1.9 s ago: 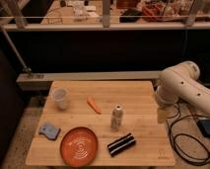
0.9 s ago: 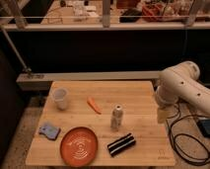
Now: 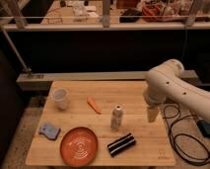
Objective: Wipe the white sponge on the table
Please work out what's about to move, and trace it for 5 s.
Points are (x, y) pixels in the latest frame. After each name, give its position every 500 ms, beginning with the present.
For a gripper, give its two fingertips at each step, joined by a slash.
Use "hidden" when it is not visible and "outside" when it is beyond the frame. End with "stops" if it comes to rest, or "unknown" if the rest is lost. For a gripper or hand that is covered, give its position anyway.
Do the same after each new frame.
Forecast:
robot's right gripper: (151, 121)/(144, 97) (140, 119)/(132, 96) (129, 119)/(119, 96) (119, 119)/(107, 97) (108, 119)/(94, 98) (101, 118)/(85, 99) (96, 116)/(78, 99) (92, 114)/(72, 100) (88, 114)/(66, 102) (86, 115)/(64, 104) (82, 115)/(60, 106)

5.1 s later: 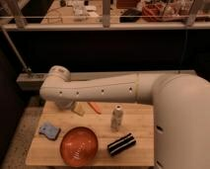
robot's right gripper: (82, 115)/(59, 107) (79, 115)/(57, 108) (76, 117)/(53, 111) (75, 118)/(52, 114) (73, 120)/(50, 116) (72, 122)/(48, 119) (70, 124)/(47, 121) (69, 127)/(45, 124) (67, 129)/(43, 126) (65, 131)/(41, 128) (65, 133)/(42, 130)

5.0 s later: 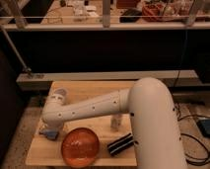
blue-gray sponge: (50, 131) (50, 131) (50, 131) (50, 131) (50, 131) (49, 130) (50, 129) (53, 126) (58, 124) (60, 122) (63, 121)
robot's right gripper: (65, 133)/(42, 130) (65, 134)/(41, 132) (65, 134)/(43, 132) (63, 134)/(47, 132) (57, 132)/(54, 131) (57, 130)/(55, 130) (58, 129)/(56, 128) (61, 126)/(59, 126) (65, 124)/(63, 123) (68, 123)/(66, 122) (72, 121)/(70, 121)

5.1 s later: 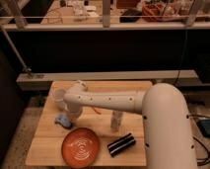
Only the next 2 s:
blue-gray sponge: (64, 121) (66, 120) (71, 119) (73, 118) (78, 117)
robot's right gripper: (72, 121)/(70, 120) (74, 120)/(72, 119) (78, 119)/(76, 118) (82, 118)/(80, 117) (87, 117)/(85, 116)

